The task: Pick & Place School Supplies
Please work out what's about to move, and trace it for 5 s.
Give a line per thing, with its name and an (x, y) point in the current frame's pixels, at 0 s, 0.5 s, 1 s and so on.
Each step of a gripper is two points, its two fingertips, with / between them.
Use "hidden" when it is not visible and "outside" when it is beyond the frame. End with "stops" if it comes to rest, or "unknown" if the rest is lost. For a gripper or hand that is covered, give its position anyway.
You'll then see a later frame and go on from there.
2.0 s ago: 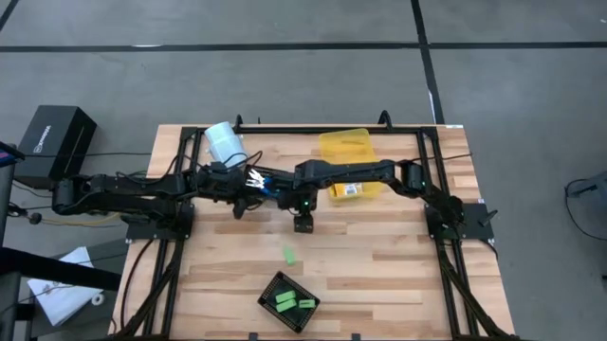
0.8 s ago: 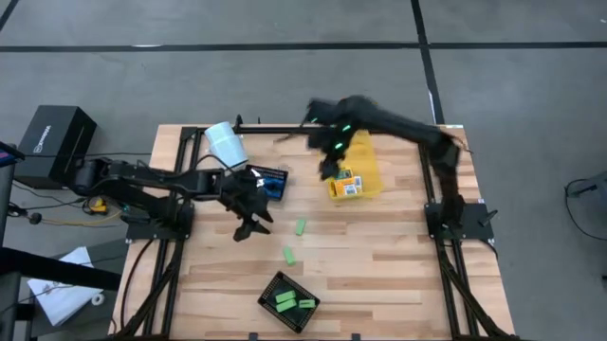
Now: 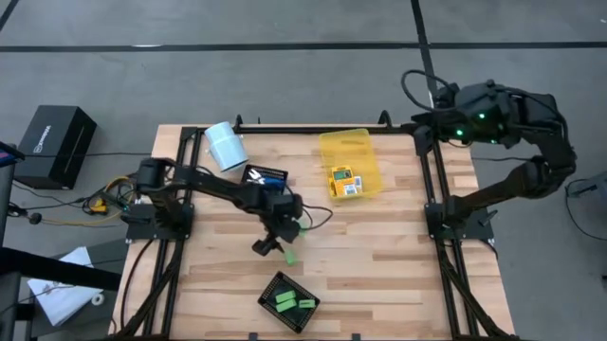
green eraser: (289, 255) (289, 255) hidden hidden hidden (296, 253) (292, 293) stops
robot's left gripper: (291, 243)/(284, 252) (290, 247)/(283, 255) (294, 254)/(285, 261) (292, 255)/(290, 256) (294, 249)/(292, 251) (296, 251)/(294, 253) (290, 291)/(288, 293) (295, 298)/(292, 304) (309, 275)/(305, 290) (304, 206)/(313, 211) (295, 222)/(304, 227)
robot's right gripper: (400, 126)/(410, 118) (396, 136)/(405, 126) (399, 136)/(408, 125) (399, 134)/(407, 123) (398, 132)/(406, 122) (398, 131)/(405, 121) (395, 129)/(402, 119) (395, 131)/(401, 120) (395, 131)/(401, 120) stops

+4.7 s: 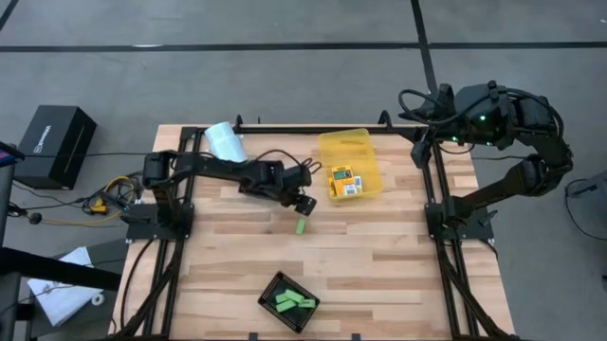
robot's left gripper: (298, 204)/(308, 209) (294, 228)/(303, 233) (300, 223)/(310, 227) (301, 228)/(309, 232) (297, 224)/(305, 230) (298, 228)/(302, 231) (308, 226)/(309, 227) (318, 237)/(318, 237) (318, 235)/(319, 236) (312, 225)/(317, 233) (318, 243)/(322, 250)
robot's right gripper: (393, 128)/(398, 116) (392, 130)/(397, 118) (392, 131)/(397, 119) (391, 134)/(395, 121) (390, 132)/(394, 119) (389, 130)/(393, 117) (389, 130)/(393, 117) (388, 128)/(392, 116) (380, 149)/(382, 138) (369, 151)/(372, 140) (371, 142)/(374, 132)

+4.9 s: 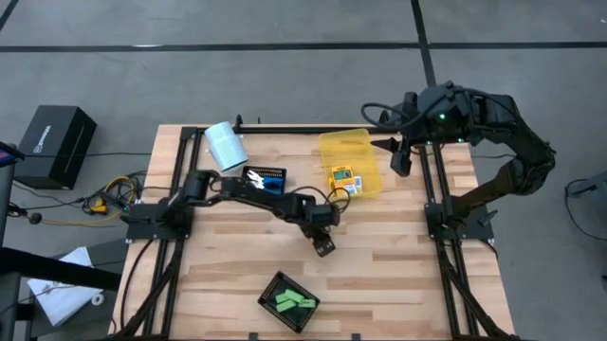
robot's left gripper: (319, 240)/(323, 248) (318, 248)/(319, 248) (330, 234)/(330, 234) (318, 227)/(318, 228) (281, 215)/(283, 221) (244, 192)/(247, 202) (248, 197)/(252, 206) stops
robot's right gripper: (371, 142)/(374, 131) (373, 136)/(376, 126) (370, 137)/(372, 127) (362, 169)/(361, 160) (337, 217)/(334, 208) (328, 233)/(327, 225) (324, 234)/(323, 226) (324, 233)/(323, 225) (324, 242)/(323, 234) (322, 234)/(322, 227) (321, 234)/(321, 226)

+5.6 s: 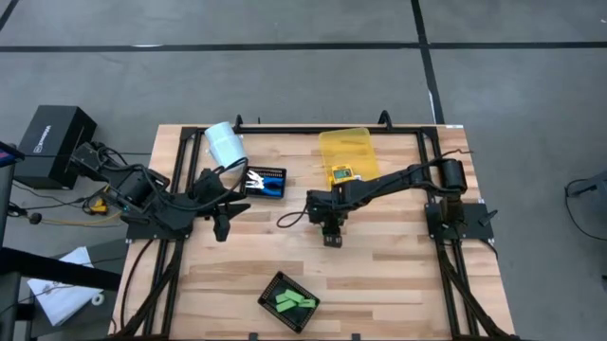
robot's left gripper: (247, 197)/(250, 205) (247, 197)/(250, 205) (247, 197)/(250, 205) (246, 197)/(250, 205) (246, 196)/(250, 204) (246, 196)/(250, 204) (246, 195)/(249, 204) (246, 196)/(249, 204) (246, 203)/(250, 210) (235, 183)/(238, 188) (236, 184)/(237, 187)
robot's right gripper: (325, 236)/(325, 229) (323, 229)/(324, 221) (323, 224)/(324, 219) (320, 225)/(321, 223) (307, 228)/(307, 228) (315, 230)/(316, 228) (315, 231)/(317, 220) (314, 233)/(314, 224) (315, 229)/(315, 228) (314, 222)/(314, 222) (313, 228)/(313, 228)

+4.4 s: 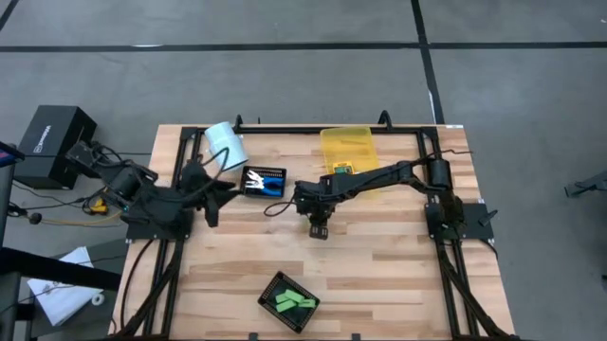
robot's left gripper: (237, 186)/(240, 192) (236, 184)/(237, 187) (237, 182)/(241, 188) (237, 182)/(241, 189) (238, 182)/(241, 189) (238, 182)/(242, 189) (238, 182)/(242, 189) (239, 185)/(243, 191) (240, 182)/(244, 190) (250, 201)/(253, 209) (248, 200)/(252, 207)
robot's right gripper: (313, 224)/(313, 224) (313, 227)/(313, 226) (317, 219)/(318, 212) (321, 225)/(322, 217) (315, 228)/(317, 221) (307, 224)/(308, 217) (320, 197)/(322, 194) (331, 197)/(332, 196) (309, 204)/(311, 201) (313, 209)/(315, 205) (321, 221)/(324, 215)

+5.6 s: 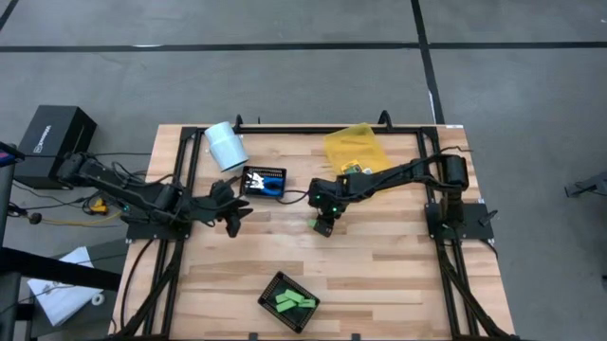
green eraser: (315, 223) (311, 223) (308, 223) (304, 224) (304, 224) (304, 224) (304, 224) (303, 225) (300, 228) stops
robot's left gripper: (250, 204)/(253, 209) (251, 210)/(254, 216) (251, 210)/(254, 216) (251, 207)/(254, 212) (252, 209)/(255, 215) (280, 213)/(282, 218) (299, 222)/(299, 222) (298, 218)/(298, 218) (302, 220)/(302, 220) stops
robot's right gripper: (318, 228)/(321, 222) (312, 232)/(314, 227) (311, 228)/(311, 228) (301, 220)/(301, 220) (298, 218)/(298, 217) (310, 223)/(310, 221) (310, 229)/(311, 227) (312, 228)/(313, 225) (317, 219)/(318, 217) (314, 217)/(315, 215) (313, 215)/(314, 212)

